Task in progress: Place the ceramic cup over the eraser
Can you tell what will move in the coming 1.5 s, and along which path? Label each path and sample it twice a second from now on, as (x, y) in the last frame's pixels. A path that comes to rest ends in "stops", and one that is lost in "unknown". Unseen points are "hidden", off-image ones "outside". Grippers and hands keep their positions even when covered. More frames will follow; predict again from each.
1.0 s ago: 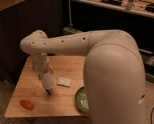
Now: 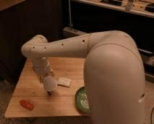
white ceramic cup: (50, 84) (50, 85) (51, 86) (50, 87)

